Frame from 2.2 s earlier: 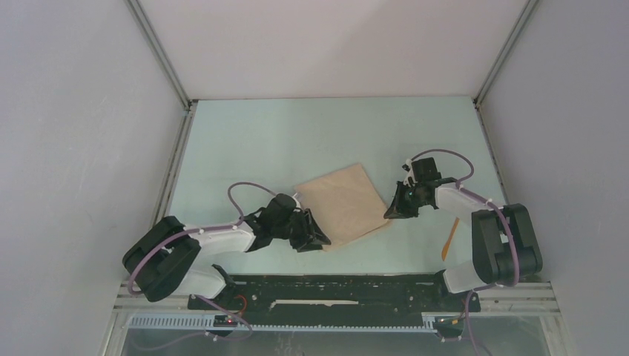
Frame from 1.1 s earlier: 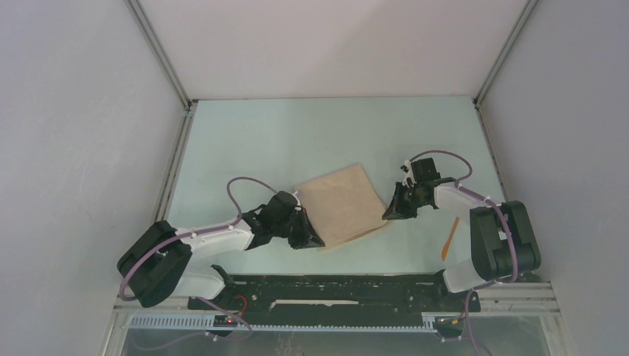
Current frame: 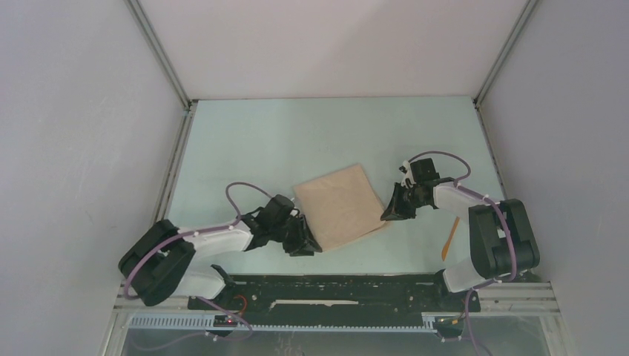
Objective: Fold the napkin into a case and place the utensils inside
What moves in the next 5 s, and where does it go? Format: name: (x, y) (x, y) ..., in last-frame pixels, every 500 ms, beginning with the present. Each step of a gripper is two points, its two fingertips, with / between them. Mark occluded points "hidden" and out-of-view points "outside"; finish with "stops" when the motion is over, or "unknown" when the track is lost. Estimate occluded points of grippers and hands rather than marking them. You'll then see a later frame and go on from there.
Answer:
robot's left gripper: (314, 253)/(321, 249) (315, 236)/(316, 236) (319, 247)/(320, 247) (301, 227)/(307, 223) (276, 223)/(283, 219) (286, 232)/(293, 228) (292, 231)/(298, 227) (293, 231)/(300, 227) (297, 235)/(304, 231) (301, 236)/(308, 233) (300, 230)/(306, 226)
robot's right gripper: (383, 218)/(383, 218) (377, 215)/(377, 215) (376, 214)/(376, 214) (344, 201)/(344, 201) (320, 191)/(320, 191) (345, 208)/(345, 208) (365, 217)/(365, 217) (375, 222)/(375, 222) (378, 219)/(380, 219) (375, 216)/(377, 217) (349, 208)/(349, 208)

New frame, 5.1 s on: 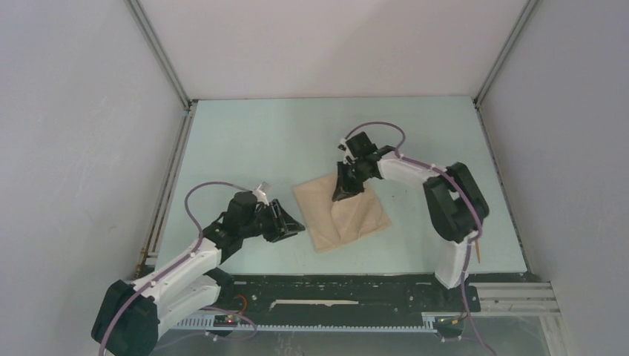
robot's left gripper: (297, 231)/(303, 227) (282, 234)/(288, 229) (281, 237)/(287, 231) (281, 237)/(287, 231) (287, 219)/(294, 213) (301, 183)/(310, 179) (297, 189)/(307, 185) (298, 191)/(303, 189) (298, 191)/(298, 191) stops
robot's right gripper: (334, 200)/(334, 200) (308, 190)/(308, 190) (303, 189)/(303, 189) (300, 188)/(303, 188) (295, 181)/(305, 183) (335, 164)/(343, 170) (340, 164)/(345, 169) (340, 163)/(346, 168) (341, 164)/(347, 169) stops

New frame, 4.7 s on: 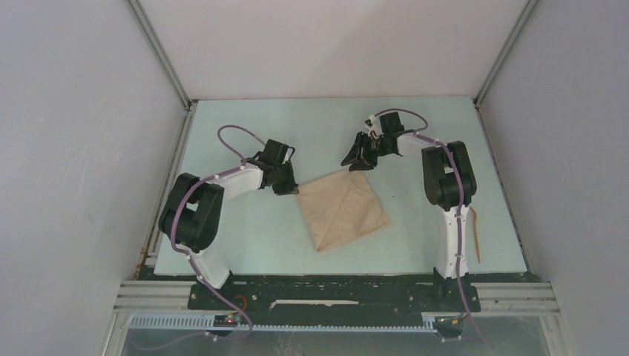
robot's right gripper: (343, 164)/(350, 168) (344, 164)/(351, 169) (343, 164)/(350, 169) (344, 161)/(351, 167) (352, 156)/(363, 161) (305, 216)/(315, 220) (310, 232)/(318, 236) (305, 243)/(314, 245) (310, 246)/(321, 247) (310, 251)/(321, 251) (358, 226)/(375, 236)

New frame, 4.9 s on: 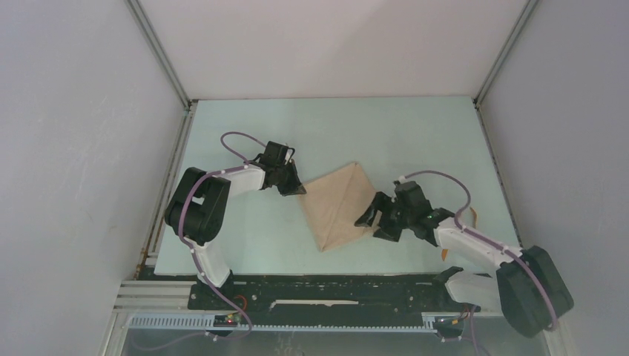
robot's left gripper: (305, 191)/(305, 191) (305, 191)/(305, 191) (304, 191)/(304, 191) (304, 191)/(304, 191) (301, 193)/(302, 192) (268, 189)/(275, 185) (261, 201)/(269, 197) (263, 206)/(270, 202) (263, 206)/(270, 202) (263, 206)/(270, 202) (281, 217)/(289, 204)
robot's right gripper: (355, 224)/(372, 234) (364, 211)/(374, 224) (367, 199)/(374, 213) (383, 203)/(397, 215) (362, 213)/(376, 218) (328, 212)/(346, 206) (309, 242)/(319, 236) (316, 245)/(323, 240) (317, 247)/(326, 240) (325, 240)/(325, 240) (326, 236)/(326, 236)

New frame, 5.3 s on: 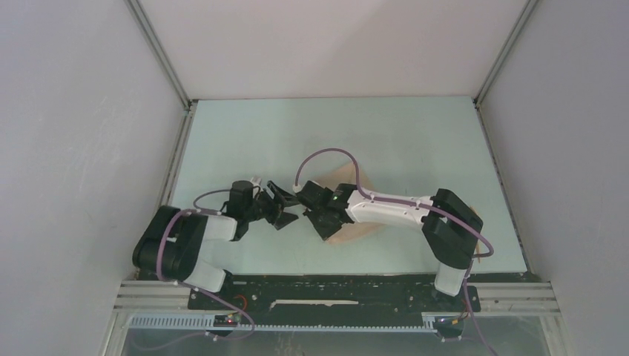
beige cloth napkin: (343, 205) (343, 205) (337, 205) (269, 210) (225, 220) (261, 224) (267, 221) stops
robot's left gripper: (297, 215)/(303, 200) (305, 205)/(306, 195) (301, 201)/(301, 201) (242, 178)/(242, 178) (260, 182)/(260, 182) (299, 194)/(299, 194) (287, 198)/(304, 195) (296, 249)/(304, 250) (300, 248)/(301, 248) (309, 248)/(309, 248) (303, 249)/(311, 251)
robot's right gripper: (326, 235)/(326, 235) (327, 233)/(327, 233) (326, 234)/(326, 234) (254, 237)/(254, 237) (270, 237)/(270, 237) (303, 245)/(303, 245) (310, 248)/(316, 249) (310, 250)/(314, 250) stops

